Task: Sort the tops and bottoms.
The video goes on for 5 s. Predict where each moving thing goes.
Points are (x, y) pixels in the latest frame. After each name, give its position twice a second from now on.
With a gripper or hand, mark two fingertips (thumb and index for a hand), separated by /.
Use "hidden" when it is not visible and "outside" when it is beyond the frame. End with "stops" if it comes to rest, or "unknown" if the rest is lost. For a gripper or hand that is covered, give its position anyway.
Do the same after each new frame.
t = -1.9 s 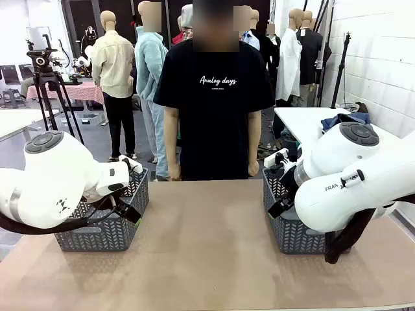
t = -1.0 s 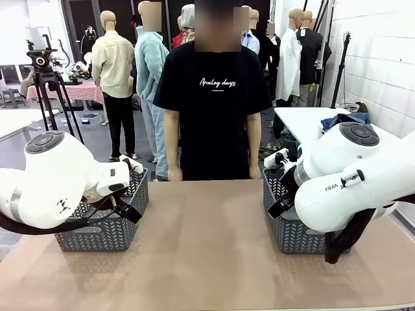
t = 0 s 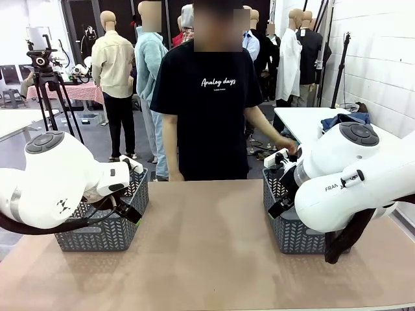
translucent white plastic basket: (344, 133) (343, 133) (342, 132) (327, 123) (279, 128) (222, 138) (196, 144) (194, 155) (192, 151) (194, 167) (196, 189)
blue denim garment: (346, 123) (345, 123) (343, 121) (329, 109) (278, 111) (218, 120) (195, 126) (195, 136) (204, 139) (206, 164) (205, 194)
hand on the left: (183, 182)/(179, 187) (185, 182)/(181, 188) (190, 182)/(186, 188) (219, 169)/(214, 175) (225, 143)/(227, 158) (190, 130)/(192, 150) (170, 116)/(167, 131) (172, 113)/(165, 128) (175, 113)/(165, 124) (186, 130)/(178, 139) (199, 151)/(194, 159)
hand on the right: (292, 147)/(294, 154) (320, 124)/(318, 132) (322, 124)/(318, 137) (305, 109)/(301, 119) (282, 106)/(283, 114) (248, 109)/(253, 123) (214, 98)/(216, 112) (210, 121)/(207, 129) (211, 122)/(217, 138) (208, 138)/(215, 154) (204, 158)/(209, 172)
robot's left gripper: (137, 222)/(117, 209) (137, 222)/(117, 209) (137, 222)/(117, 209) (137, 222)/(117, 209) (137, 222)/(117, 209) (137, 222)/(117, 209) (137, 222)/(117, 209) (138, 221)/(118, 208) (139, 194)/(118, 181) (127, 181)/(108, 170) (129, 181)/(110, 170)
robot's right gripper: (292, 201)/(272, 215) (292, 201)/(272, 215) (292, 201)/(272, 215) (292, 201)/(272, 215) (292, 201)/(272, 215) (292, 201)/(272, 215) (292, 201)/(272, 215) (293, 199)/(272, 213) (305, 169)/(282, 183) (310, 167)/(287, 179) (309, 166)/(286, 177)

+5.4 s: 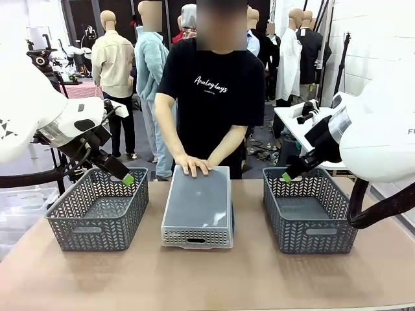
translucent white plastic basket: (198, 207) (196, 203) (191, 198) (204, 166) (223, 128) (268, 110) hidden hidden hidden hidden hidden
black shorts: (197, 205) (196, 205) (192, 206) (190, 206) stops
hand on the left: (210, 168)/(207, 175) (210, 161)/(204, 170) (194, 151)/(187, 160) (195, 131)/(192, 143) (200, 109)/(203, 124) (222, 108)/(228, 126) (226, 150)/(229, 162) (220, 168)/(222, 175) (216, 165)/(220, 173) (194, 173)/(190, 179) (189, 174)/(185, 181)
hand on the right: (201, 175)/(204, 187) (200, 171)/(203, 183) (200, 164)/(201, 177) (221, 147)/(218, 159) (248, 128)/(239, 138) (272, 110)/(268, 122) (304, 118)/(306, 129) (310, 127)/(311, 137) (283, 155)/(290, 159) (268, 168)/(274, 172) (257, 176)/(260, 180)

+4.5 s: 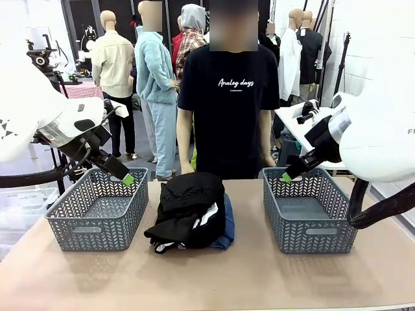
hand on the left: (194, 173)/(190, 179) (189, 174)/(185, 181) (193, 174)/(189, 181) (195, 174)/(191, 181) (191, 175)/(187, 182) (187, 176)/(183, 182) (184, 177)/(180, 183) (183, 177)/(179, 183) stops
hand on the right: (268, 168)/(274, 172) (257, 176)/(260, 180) (259, 176)/(262, 180) (261, 176)/(264, 180) (258, 176)/(262, 180) (256, 176)/(260, 180) (254, 175)/(257, 179) stops
robot's left gripper: (129, 181)/(110, 170) (129, 181)/(110, 170) (136, 177)/(116, 166) (174, 170)/(153, 166) (190, 174)/(168, 169) (211, 181)/(189, 173) (215, 180)/(192, 171) (213, 187)/(190, 179) (207, 190)/(193, 186) (202, 188)/(199, 187) (201, 188)/(201, 188)

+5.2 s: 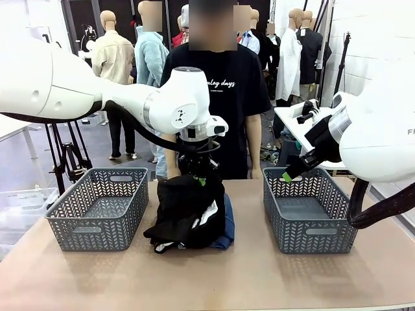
black shorts: (187, 207) (196, 187) (204, 156) (209, 150) stops
hand on the left: (180, 178)/(176, 183) (181, 178)/(178, 184) (183, 179)/(179, 184) (184, 179)/(180, 184) (184, 179)/(180, 184) (184, 179)/(180, 184) (187, 178)/(183, 184) (193, 176)/(189, 182) (197, 175)/(193, 181) (196, 175)/(191, 181) (193, 175)/(189, 181)
hand on the right: (252, 177)/(256, 181) (257, 177)/(261, 181) (257, 177)/(261, 181) (256, 177)/(260, 181) (255, 177)/(259, 181) (257, 177)/(260, 181) (270, 167)/(275, 172) (296, 145)/(302, 153) (303, 131)/(311, 146) (298, 140)/(307, 152) (296, 137)/(303, 154)
robot's left gripper: (202, 185)/(201, 184) (220, 137)/(220, 137) (211, 95)/(210, 94) (212, 87)/(211, 87) stops

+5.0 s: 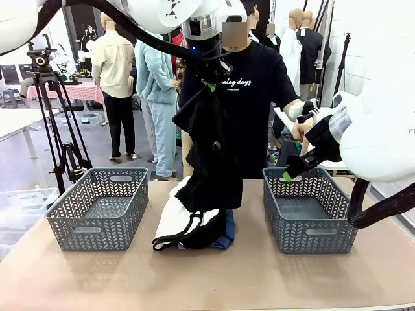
black shorts: (208, 152) (208, 152) (222, 143) (286, 118) (274, 123) (300, 111) (329, 121) (298, 152) (307, 157) (309, 183) (308, 190)
hand on the left: (193, 175)/(189, 181) (191, 175)/(185, 181) (187, 176)/(182, 181) (185, 176)/(182, 181) (184, 176)/(180, 181) (187, 175)/(183, 180) (190, 176)/(185, 181) (190, 176)/(185, 181) (189, 174)/(185, 179) outside outside
hand on the right: (296, 137)/(303, 154) (295, 137)/(303, 155) (294, 136)/(302, 152) (305, 122)/(313, 137) (299, 123)/(303, 136) (260, 171)/(264, 175) (260, 174)/(263, 178) (260, 175)/(263, 179) (260, 175)/(263, 179) outside outside
robot's left gripper: (211, 89)/(210, 89) (211, 89)/(211, 89) (233, 77)/(233, 77) (274, 58)/(273, 58) (275, 60)/(275, 60) (315, 43)/(314, 43) (316, 43)/(315, 44) (313, 89)/(312, 89) (313, 93)/(312, 93) (320, 143)/(319, 143) (314, 171)/(313, 171)
robot's right gripper: (310, 165)/(287, 176) (345, 136)/(318, 144) (356, 136)/(328, 144) stops

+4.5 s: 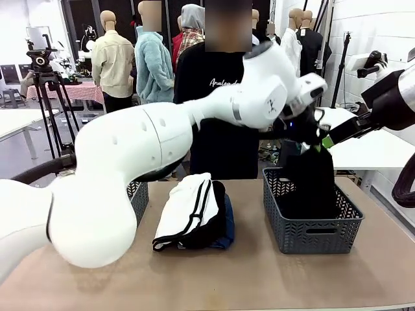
black shorts: (309, 183) (308, 190) (306, 196) (306, 199) stops
robot's left gripper: (320, 143)/(319, 143) (314, 171)/(313, 171) (301, 179)/(300, 179) (296, 175)/(291, 175) (305, 158)/(287, 157) (306, 161)/(285, 159) (306, 160)/(285, 158) (306, 160)/(285, 158) (306, 160)/(285, 158) (308, 160)/(286, 159) (300, 153)/(279, 148)

